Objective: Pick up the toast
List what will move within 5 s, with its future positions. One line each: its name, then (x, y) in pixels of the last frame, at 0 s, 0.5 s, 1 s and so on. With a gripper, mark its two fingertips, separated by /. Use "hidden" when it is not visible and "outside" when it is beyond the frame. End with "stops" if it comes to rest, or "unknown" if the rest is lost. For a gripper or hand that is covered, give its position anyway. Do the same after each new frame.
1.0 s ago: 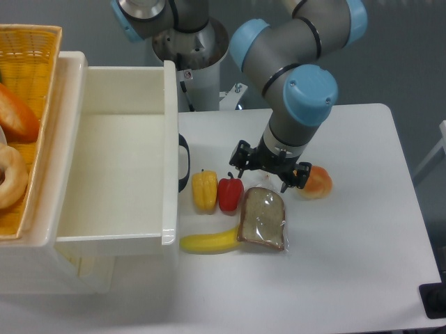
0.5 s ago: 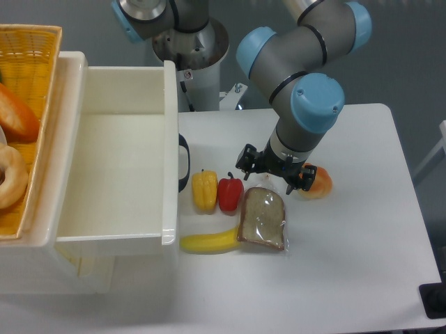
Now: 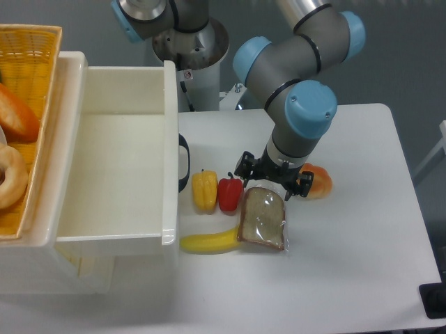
plastic-wrapped toast slice: (263, 218) (263, 218) (263, 218) (263, 218) (262, 218) (261, 220) (268, 223) (279, 225) (272, 206) (266, 188) (247, 154)
gripper: (285, 197)/(247, 185) (272, 209)/(234, 199) (262, 223)/(227, 212) (262, 224)/(227, 213) (260, 225)/(230, 215) (254, 223)/(236, 217) (254, 221)/(247, 219) (266, 219)/(262, 218) (269, 207)/(265, 205) (253, 176)/(248, 175) (231, 147)/(227, 145)

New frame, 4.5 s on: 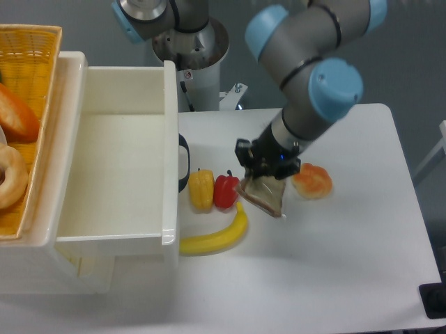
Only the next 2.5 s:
plastic-wrapped toast slice: (266, 188) (247, 154) (228, 120) (206, 99) (179, 96) (164, 97)
gripper: (253, 176)/(248, 175) (231, 147)/(227, 145) (217, 101)/(213, 99) (189, 80)/(184, 78) (168, 78)/(163, 76) (141, 85)/(136, 82)

